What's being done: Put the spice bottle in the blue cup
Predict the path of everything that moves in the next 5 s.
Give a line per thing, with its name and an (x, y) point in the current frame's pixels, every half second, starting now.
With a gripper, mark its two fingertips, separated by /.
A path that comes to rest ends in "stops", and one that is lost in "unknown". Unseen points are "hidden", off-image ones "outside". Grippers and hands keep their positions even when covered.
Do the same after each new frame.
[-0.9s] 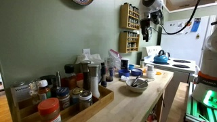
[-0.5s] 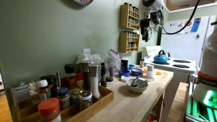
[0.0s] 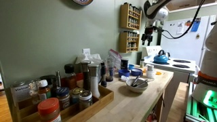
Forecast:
glass spice bottle with black lid: (142, 63) (142, 63) (142, 63) (142, 63) (142, 63) (142, 63) (142, 61) (142, 59) (139, 59) (138, 62) (137, 64)
robot gripper: (143, 45)/(149, 46) (144, 51)/(150, 51) (142, 54)/(149, 54) (141, 57)/(148, 57) (140, 61)/(146, 60) (141, 61)/(144, 61) (141, 59)/(144, 59) (140, 56)/(143, 57) (138, 56)/(140, 56) (137, 60)/(140, 59) (136, 61)/(138, 61)

